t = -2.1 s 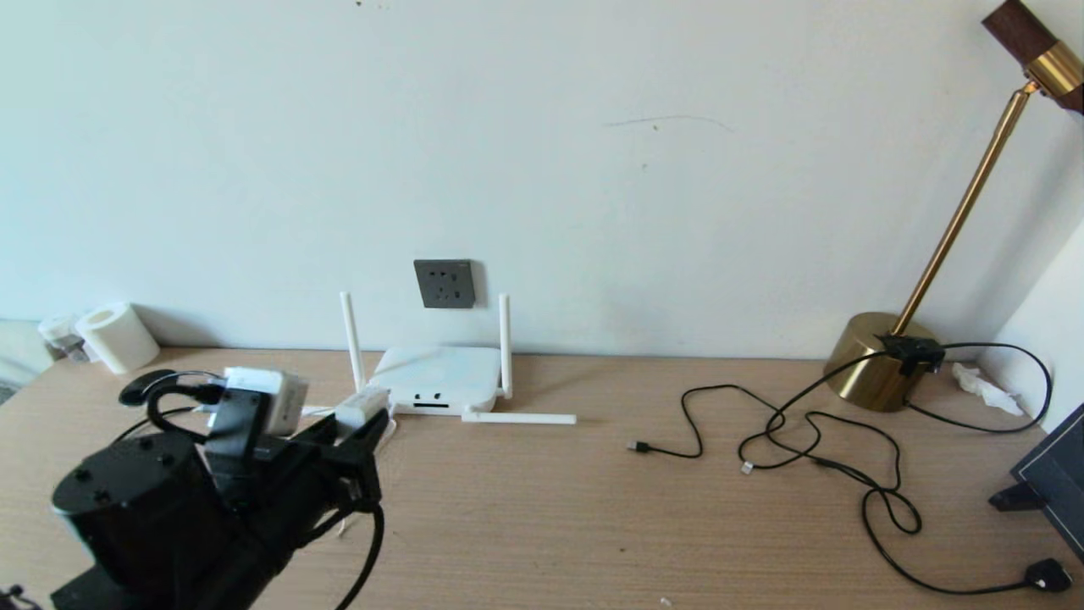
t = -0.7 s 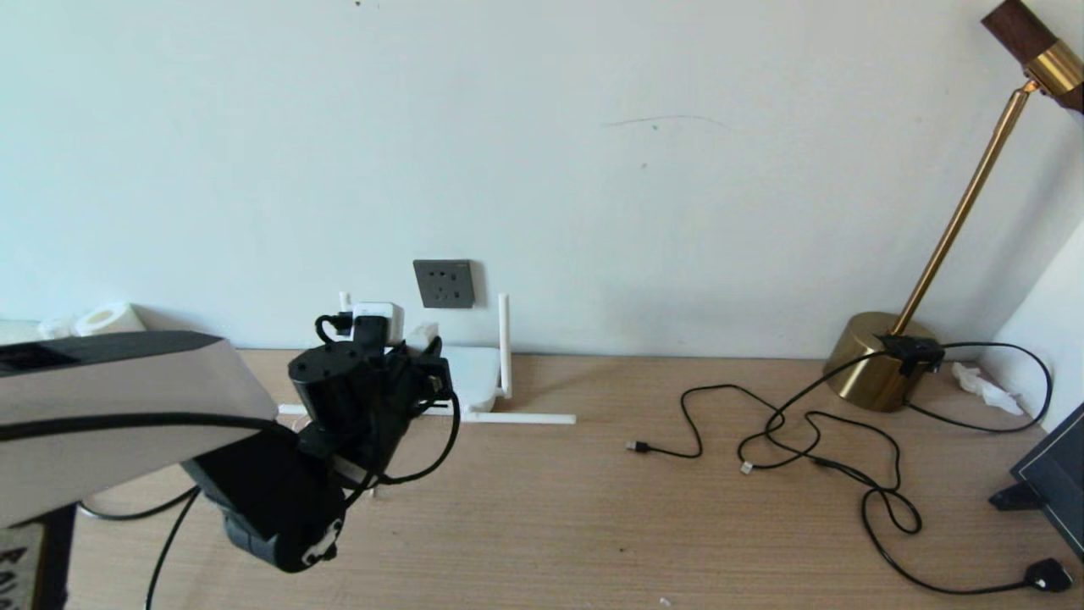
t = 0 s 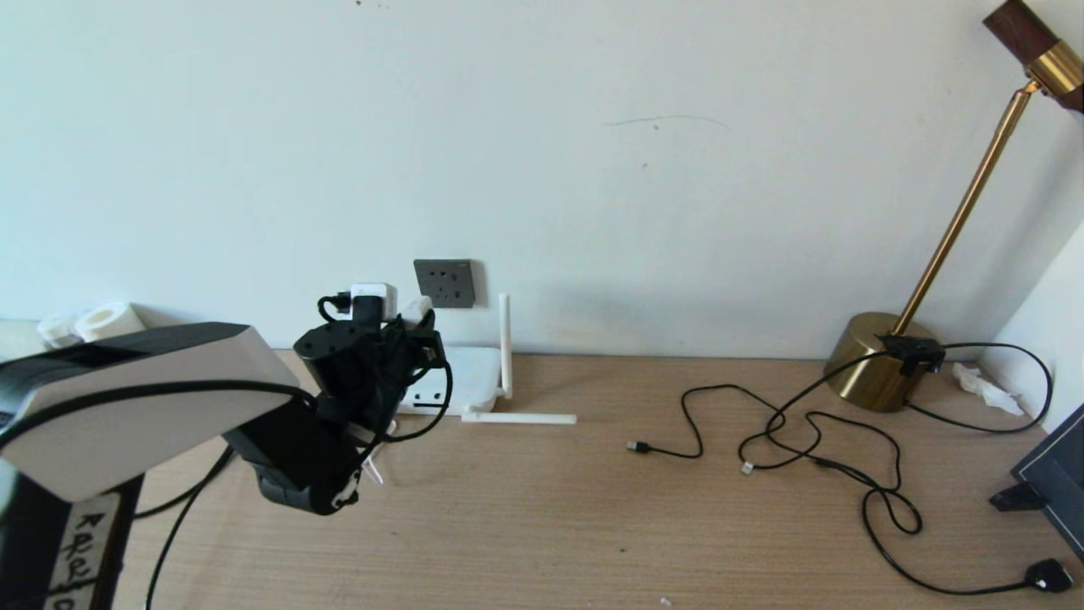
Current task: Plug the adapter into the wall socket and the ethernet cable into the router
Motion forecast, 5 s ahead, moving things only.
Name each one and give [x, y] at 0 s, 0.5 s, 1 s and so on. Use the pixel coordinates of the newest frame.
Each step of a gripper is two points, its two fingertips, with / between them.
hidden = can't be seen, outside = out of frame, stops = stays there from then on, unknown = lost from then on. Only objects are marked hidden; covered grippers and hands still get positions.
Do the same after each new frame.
white power adapter: [417, 317] [424, 308] [425, 302] [425, 301] [425, 300] stops
black robot gripper: [405, 313]/[434, 312] [413, 303]/[440, 303] [415, 298]/[440, 297] [415, 297]/[440, 295] [415, 295]/[440, 294] [418, 292]/[443, 290] stops

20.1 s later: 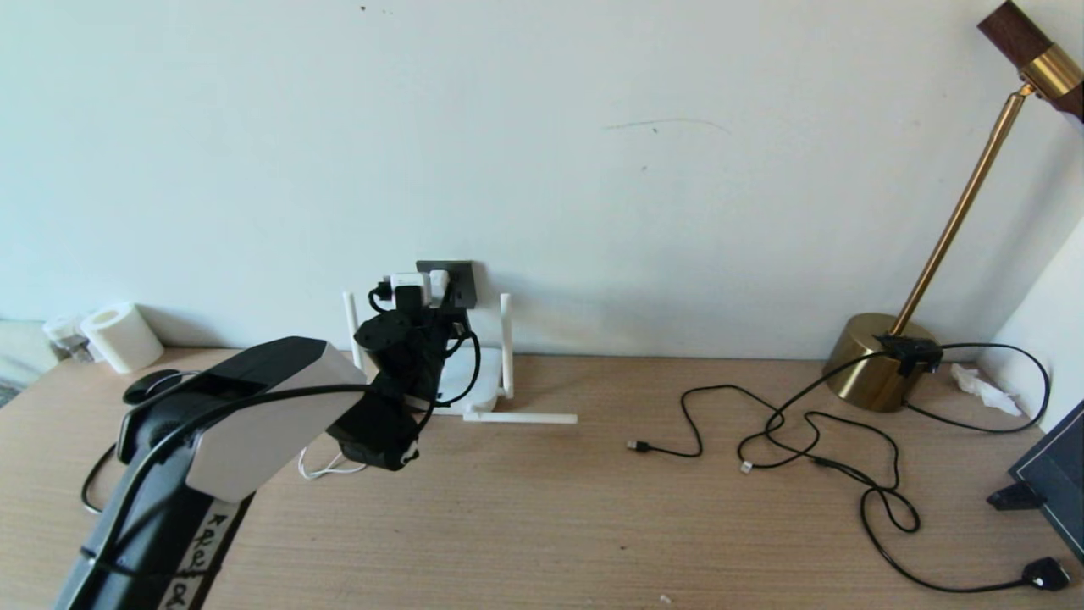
black robot gripper: [429, 285]/[452, 283] [429, 285]/[452, 283] [429, 285]/[452, 283] [429, 285]/[452, 283] [428, 285]/[452, 283] [427, 285]/[451, 283] [425, 286]/[452, 284] [421, 290]/[456, 288] [413, 288]/[460, 286] [403, 290]/[462, 290] [391, 302]/[460, 305]

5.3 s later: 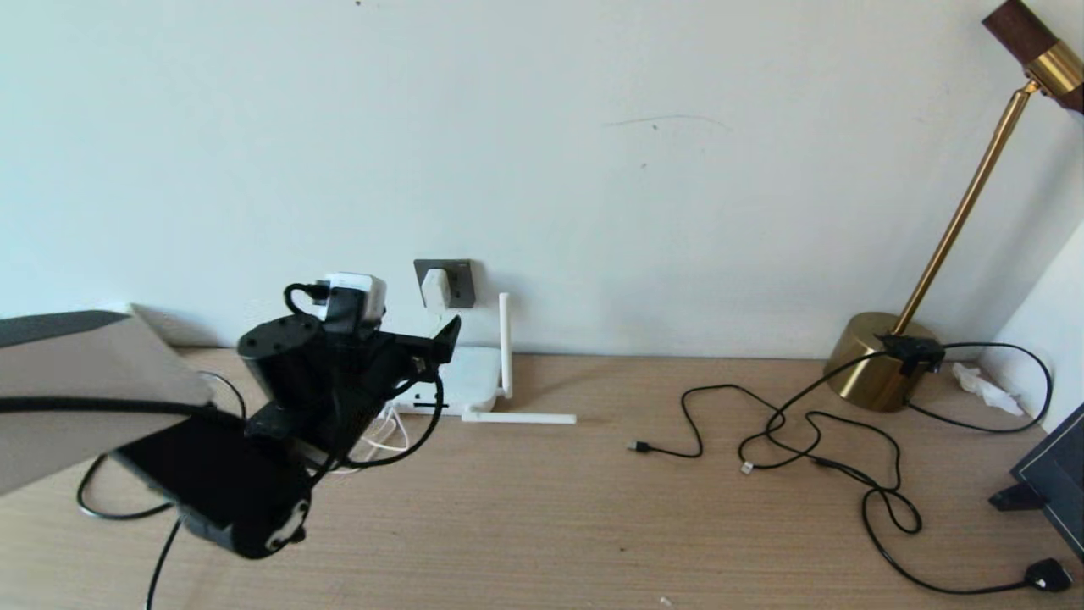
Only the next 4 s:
black robot gripper: [383, 310]/[459, 315] [350, 348]/[431, 403] outside outside outside outside outside outside outside

